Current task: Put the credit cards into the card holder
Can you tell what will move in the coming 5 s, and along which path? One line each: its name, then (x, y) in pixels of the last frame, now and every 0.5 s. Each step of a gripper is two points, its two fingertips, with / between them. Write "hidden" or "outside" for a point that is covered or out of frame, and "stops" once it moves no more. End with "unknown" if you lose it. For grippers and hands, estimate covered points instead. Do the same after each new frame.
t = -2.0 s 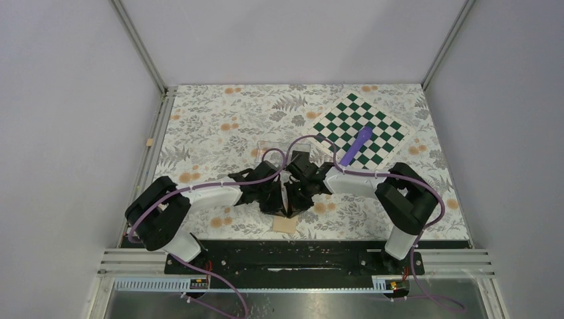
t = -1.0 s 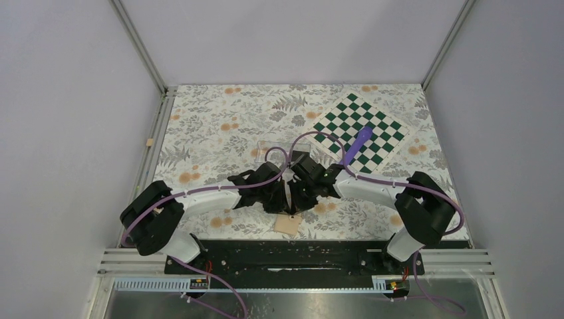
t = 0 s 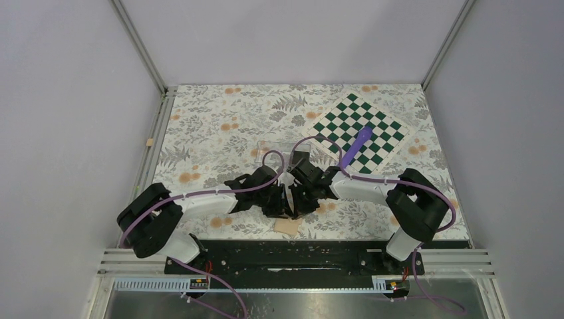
robot's left gripper: (288, 216)/(293, 215) (291, 217)/(292, 217) (291, 216)/(291, 216) (290, 217)/(290, 217) (290, 217)/(291, 216) (289, 216)/(289, 216) (289, 217)/(289, 217) (288, 218)/(289, 218) (280, 219)/(295, 216) (248, 178)/(262, 170) (200, 162)/(225, 158)
robot's right gripper: (295, 217)/(295, 217) (295, 217)/(295, 217) (294, 215)/(294, 215) (293, 218)/(293, 218) (294, 220)/(294, 220) (294, 220)/(294, 220) (294, 219)/(294, 219) (294, 220)/(294, 220) (295, 219)/(295, 219) (323, 183)/(345, 183) (360, 175)/(384, 176)

